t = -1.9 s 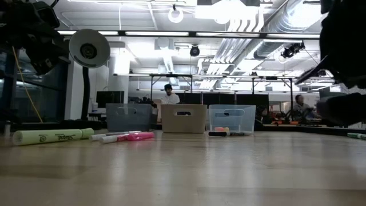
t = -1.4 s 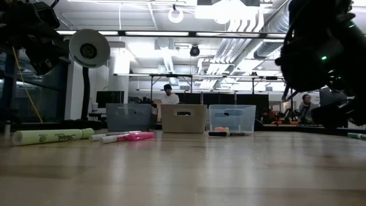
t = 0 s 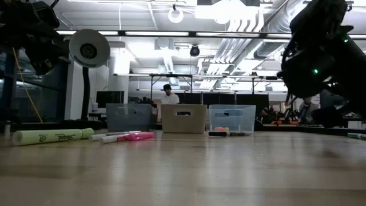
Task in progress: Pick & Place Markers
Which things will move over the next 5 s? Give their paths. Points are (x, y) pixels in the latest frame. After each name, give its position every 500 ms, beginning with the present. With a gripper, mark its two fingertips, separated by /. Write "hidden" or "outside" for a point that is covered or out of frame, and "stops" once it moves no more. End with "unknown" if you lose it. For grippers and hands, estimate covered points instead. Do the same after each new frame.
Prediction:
green-capped marker: (363, 136) (363, 136) (363, 136) (365, 137) (359, 137) (345, 136) (331, 135) (319, 135) (307, 133) (297, 132) (289, 132)
robot's left gripper: (66, 54)/(57, 38) (67, 55)/(59, 39) (67, 55)/(59, 39) (67, 55)/(59, 39) (67, 55)/(59, 39) (67, 55)/(59, 39) (67, 55)/(59, 39) (67, 55)/(59, 39) (68, 55)/(60, 40) (69, 56)/(62, 41) (76, 61)/(73, 47)
robot's right gripper: outside outside outside outside outside (340, 142)/(340, 142) (318, 140)/(318, 140) (309, 140)/(309, 140) (293, 116)/(293, 116) (285, 89)/(285, 89) (275, 102)/(275, 102)

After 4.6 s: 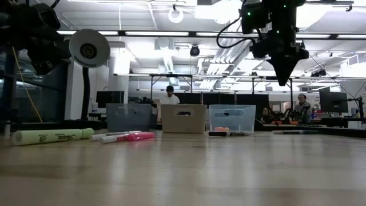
green-capped marker: (295, 132) (288, 132) (282, 131) (276, 130) (272, 130) (272, 130) (272, 130) (274, 130) (282, 131) (283, 130) (283, 124)
translucent light blue bin: (232, 119) (232, 119) (232, 119) (232, 119) (233, 118) (234, 119) (234, 119) (234, 119) (233, 119) (225, 116) (225, 118)
robot's left gripper: (70, 57)/(63, 41) (76, 61)/(74, 47) stops
robot's right gripper: (284, 86)/(284, 86) (276, 107)/(276, 107) (278, 125)/(276, 123) (271, 127)/(266, 123) (271, 137)/(268, 135) (268, 131)/(265, 132) (271, 137)/(266, 136) (269, 138)/(268, 138) (268, 134)/(267, 134) (264, 130)/(265, 130) (268, 127)/(268, 127)

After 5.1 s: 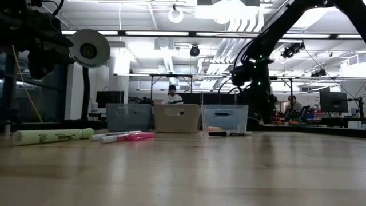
green-capped marker: (283, 123) (279, 102) (263, 79) (229, 52) (205, 25) (196, 5) (190, 1) (183, 1) stops
robot's left gripper: (74, 62)/(73, 47) (81, 53)/(79, 38) (107, 39)/(105, 24) (137, 21)/(137, 6) (166, 1)/outside outside outside outside outside stops
robot's right gripper: (268, 124)/(268, 124) (265, 100)/(265, 100) (250, 73)/(250, 73) (218, 42)/(218, 43) (197, 2)/(197, 3) outside outside outside outside outside outside

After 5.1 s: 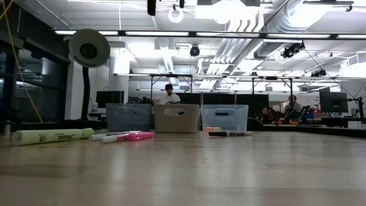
green-capped marker: (182, 1) (166, 27) (150, 52) (137, 78) (135, 102) (131, 109) (131, 109) (131, 110) (130, 113) hidden hidden
robot's left gripper: outside (170, 33)/(171, 31) (152, 60)/(155, 59) (142, 79)/(144, 79) (140, 100)/(142, 100) (137, 106)/(139, 106) (137, 107)/(139, 107) (138, 108)/(140, 108) (133, 112)/(136, 111) (131, 114)/(135, 114) (137, 110)/(143, 110)

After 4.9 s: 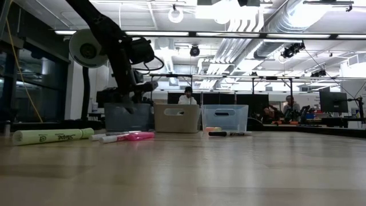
robot's left gripper: (134, 113)/(141, 112) (147, 94)/(153, 93) (147, 65)/(153, 63) (131, 51)/(136, 49) (111, 35)/(114, 28) (100, 28)/(100, 19) (99, 28)/(100, 20) stops
robot's right gripper: outside outside outside/(219, 8) (222, 9)/(222, 17) (237, 59)/(233, 64) (237, 106)/(229, 106) (231, 126)/(224, 125) (229, 131)/(222, 129) (233, 139)/(225, 137) (233, 140)/(229, 138) (232, 139)/(230, 138)

